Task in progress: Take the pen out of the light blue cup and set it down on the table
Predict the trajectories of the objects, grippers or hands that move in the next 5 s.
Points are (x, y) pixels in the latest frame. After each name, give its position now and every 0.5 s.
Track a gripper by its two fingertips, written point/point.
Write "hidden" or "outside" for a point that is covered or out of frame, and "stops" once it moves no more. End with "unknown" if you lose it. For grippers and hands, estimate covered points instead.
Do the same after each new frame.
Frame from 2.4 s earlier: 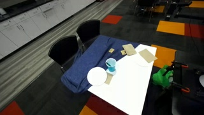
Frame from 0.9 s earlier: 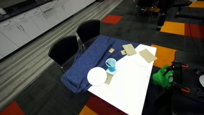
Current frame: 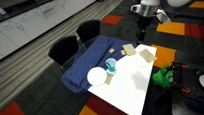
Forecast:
gripper: (137, 37)/(137, 44) (130, 43)/(131, 50) (127, 46)/(129, 54) (124, 47)/(125, 55) (122, 51)/(122, 58) (120, 55)/(120, 60) (117, 58)/(117, 62) (114, 59)/(114, 63) (112, 59)/(111, 63) (111, 60)/(110, 63) (109, 61)/(109, 64)

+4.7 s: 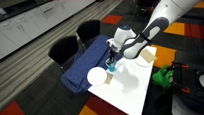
green pen: (110, 66) (110, 66) (110, 66) (109, 65) (110, 62) (110, 59) (114, 58) (122, 60) (129, 64) (131, 68) (131, 73)
gripper: (110, 60)/(110, 63) (109, 62)/(108, 65) (108, 63)/(108, 64) (107, 62)/(107, 63) (107, 59)/(107, 60) (107, 54)/(107, 55) (109, 53)/(109, 54) (119, 56)/(120, 58) (126, 62)/(127, 63) (128, 67)/(129, 68) (128, 72)/(128, 73)

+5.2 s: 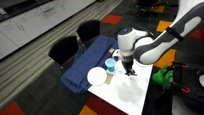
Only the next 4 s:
green pen: (131, 74) (130, 76) (129, 79) (128, 80) stops
gripper: (128, 73)/(129, 75) (126, 76)/(127, 77) (125, 78)/(126, 80) (124, 80)/(125, 81) (122, 77)/(126, 83) (117, 73)/(122, 80) (115, 65)/(120, 74) (117, 60)/(121, 68) (118, 59)/(122, 67)

